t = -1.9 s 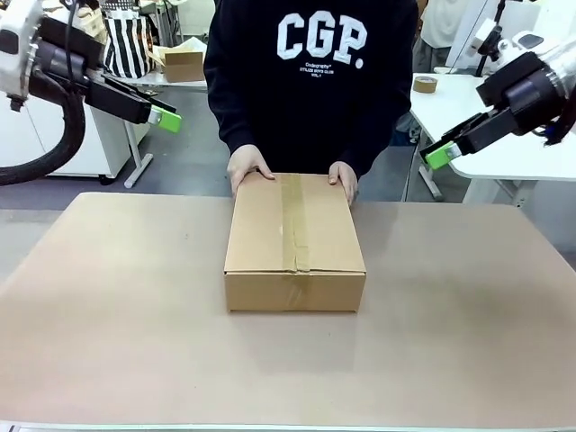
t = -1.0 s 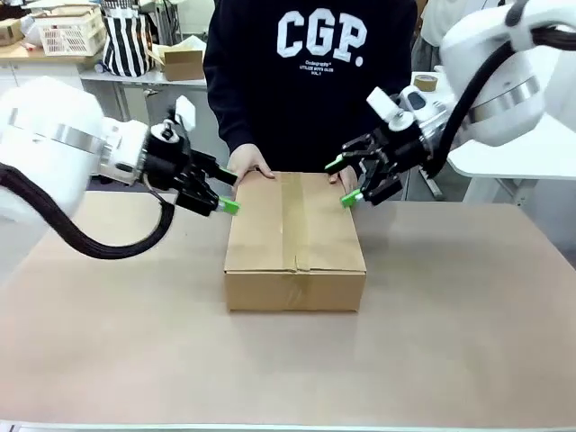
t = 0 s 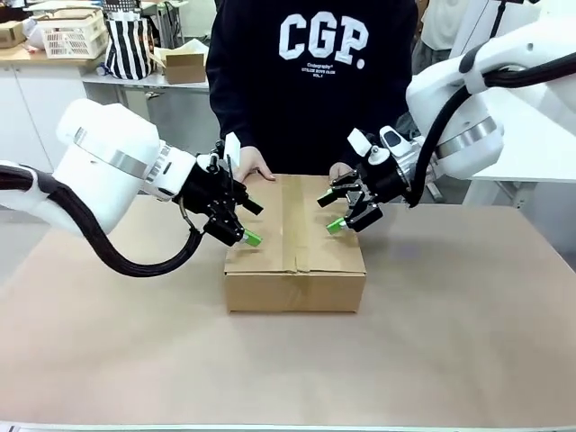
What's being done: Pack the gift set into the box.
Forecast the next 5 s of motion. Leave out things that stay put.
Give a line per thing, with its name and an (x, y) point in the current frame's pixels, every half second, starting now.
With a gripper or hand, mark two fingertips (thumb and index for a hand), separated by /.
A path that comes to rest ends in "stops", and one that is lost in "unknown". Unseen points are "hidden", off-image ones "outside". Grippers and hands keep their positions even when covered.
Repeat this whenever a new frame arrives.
hand on the left: (274, 179)/(236, 195) (274, 179)/(236, 195) (274, 179)/(236, 195) (274, 179)/(236, 195) (284, 178)/(256, 192) (297, 176)/(282, 189) (311, 175)/(305, 186) outside outside outside (351, 108)/(354, 120)
hand on the right: (332, 183)/(349, 202) (332, 183)/(349, 202) (332, 183)/(349, 202) (332, 183)/(349, 202) outside outside outside (406, 76)/(416, 80) outside outside (377, 71)/(371, 91)

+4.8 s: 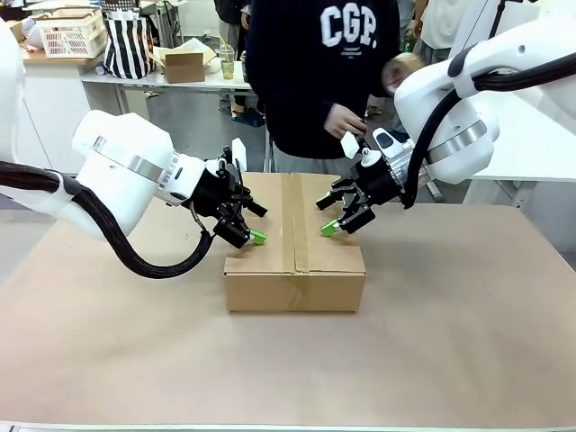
brown packing tape roll: (401, 75) (344, 92) (307, 108) (292, 130) (295, 139) (300, 155) (302, 166) (303, 172) stops
hand on the left: (362, 121)/(365, 129) (334, 88)/(337, 107) (310, 90)/(314, 102) (300, 116)/(305, 126) (305, 147)/(317, 154) (305, 222)/(309, 234) (308, 274)/(309, 289) (303, 307)/(302, 324) (298, 314)/(291, 328) (310, 293)/(304, 312) (321, 232)/(318, 261)
hand on the right: (396, 63)/(390, 86) (350, 83)/(343, 97) (316, 96)/(310, 104) (293, 104)/(307, 123) (299, 112)/(310, 134) (301, 133)/(310, 159) (303, 147)/(312, 173) (303, 159)/(314, 184) (303, 166)/(315, 188) (303, 165)/(315, 187) (303, 159)/(314, 182)

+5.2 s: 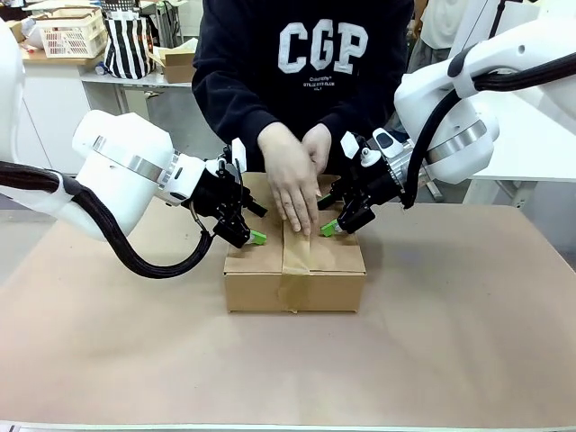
brown packing tape roll: (301, 171) (296, 165) (295, 156) (295, 156) (294, 165) (294, 176) (294, 180) (295, 181) (303, 180) hidden hidden
hand on the left: (319, 194)/(316, 226) (311, 185)/(309, 217) (308, 185)/(307, 212) (308, 183)/(307, 207) (307, 186)/(307, 206) (305, 181)/(305, 200) (301, 172)/(303, 190) (297, 173)/(302, 190) (296, 172)/(300, 187) outside outside
hand on the right: (301, 157)/(313, 178) (290, 149)/(307, 170) (287, 136)/(305, 156) (287, 137)/(305, 156) (289, 155)/(304, 169) (291, 166)/(304, 178) (288, 165)/(303, 179) (287, 162)/(305, 178) (293, 162)/(313, 177) outside outside

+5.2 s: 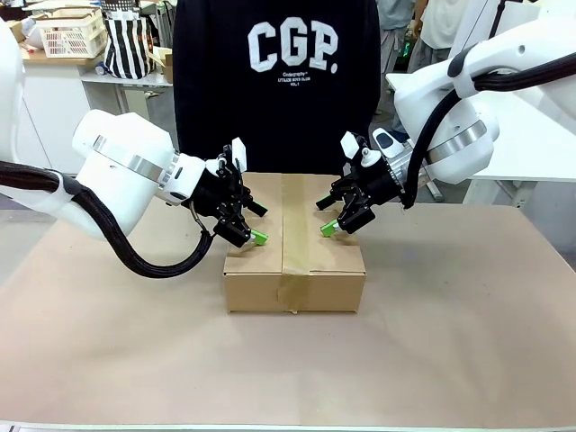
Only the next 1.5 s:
robot's left gripper: (268, 243)/(268, 213) (268, 243)/(268, 213) (255, 235)/(253, 210) (185, 182)/(188, 180)
robot's right gripper: (318, 210)/(322, 232) (318, 210)/(322, 232) (332, 207)/(338, 224) (438, 215)/(464, 208)

